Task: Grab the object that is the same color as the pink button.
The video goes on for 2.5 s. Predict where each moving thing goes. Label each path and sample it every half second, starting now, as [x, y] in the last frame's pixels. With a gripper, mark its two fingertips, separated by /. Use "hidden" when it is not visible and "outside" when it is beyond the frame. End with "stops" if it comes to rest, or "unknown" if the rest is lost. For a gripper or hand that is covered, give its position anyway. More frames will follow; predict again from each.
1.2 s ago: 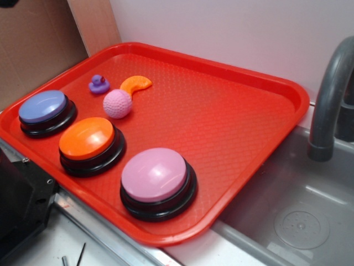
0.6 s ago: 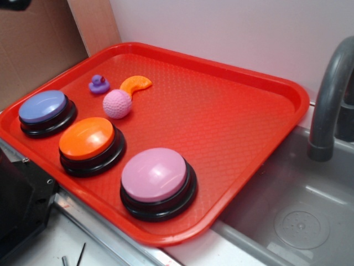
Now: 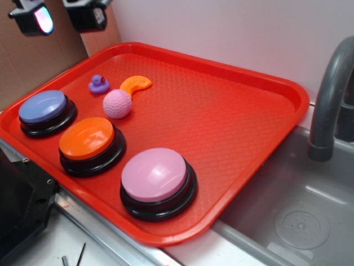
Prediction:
pink dimpled ball: [117, 104] [117, 104] [115, 106] [113, 107] [115, 77] [118, 39]
robot's right gripper: [50, 35]/[93, 31] [95, 80]/[138, 76] [108, 106]/[147, 106] [109, 113]/[136, 113] [108, 93]/[131, 93] [120, 47]/[141, 45]

